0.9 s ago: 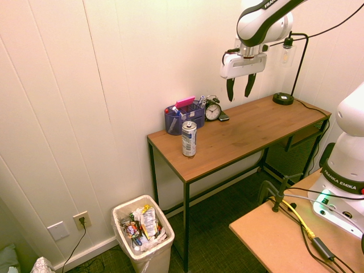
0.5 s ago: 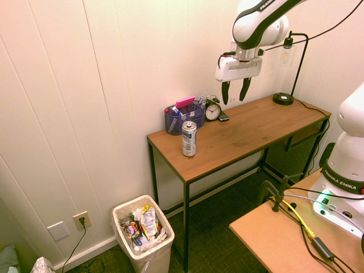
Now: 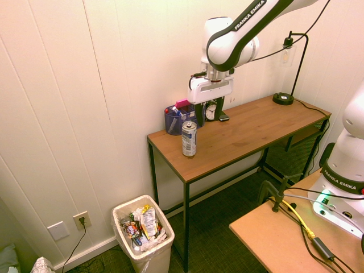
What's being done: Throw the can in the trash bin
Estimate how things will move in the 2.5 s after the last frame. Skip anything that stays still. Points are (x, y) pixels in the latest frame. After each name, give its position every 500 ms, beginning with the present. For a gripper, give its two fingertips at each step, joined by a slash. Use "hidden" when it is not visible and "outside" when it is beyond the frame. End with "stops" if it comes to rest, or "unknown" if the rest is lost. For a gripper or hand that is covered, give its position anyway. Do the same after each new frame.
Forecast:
silver drink can: (189, 139) (189, 139) (189, 139) (189, 135) (175, 134) (147, 160)
robot gripper: (201, 126)/(216, 120) (185, 133)/(201, 127) (183, 136)/(199, 129) (187, 136)/(197, 132) (173, 137)/(183, 133) (144, 163)/(155, 158)

